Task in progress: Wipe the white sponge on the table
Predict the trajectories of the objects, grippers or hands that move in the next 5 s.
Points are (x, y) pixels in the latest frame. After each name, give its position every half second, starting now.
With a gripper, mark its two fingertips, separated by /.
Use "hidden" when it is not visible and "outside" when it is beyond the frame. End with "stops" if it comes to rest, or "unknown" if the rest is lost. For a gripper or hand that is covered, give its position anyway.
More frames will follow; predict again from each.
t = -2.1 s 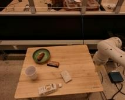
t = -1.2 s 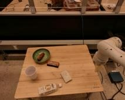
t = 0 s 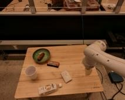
robot's right gripper: (87, 74)/(82, 62) (85, 78)/(80, 66) (81, 79)/(75, 68) (77, 80)/(72, 69) (77, 79)/(71, 69) (76, 78)/(71, 68) (75, 76)/(70, 66) (75, 75)/(67, 67) (74, 73)/(64, 68) (73, 75)/(63, 70) (72, 75)/(63, 71)

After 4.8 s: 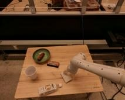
white sponge: (66, 76) (66, 76) (68, 75) (69, 74) (70, 73) (71, 72) (73, 71) (73, 71) (72, 71) stops
robot's right gripper: (73, 76)/(63, 71) (72, 74)/(62, 72) (71, 72)/(60, 74) (70, 72)/(60, 73) (71, 71)/(66, 72) (70, 71)/(69, 71) (72, 67)/(70, 67) (69, 67)/(68, 67) (70, 65)/(68, 65) (69, 67)/(67, 67) (71, 69)/(69, 69)

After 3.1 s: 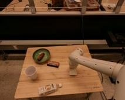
white sponge: (73, 71) (73, 71) (72, 71) (72, 72) (72, 72) (71, 72) (71, 73) stops
robot's right gripper: (72, 67)/(70, 67) (69, 66)/(67, 66) (69, 65)/(68, 65) (69, 68)/(67, 68) (72, 70)/(70, 69) (72, 69)/(71, 69) (71, 69)/(70, 68) (73, 70)/(71, 69) (70, 70)/(68, 70) (72, 68)/(70, 67) (71, 68)/(70, 68)

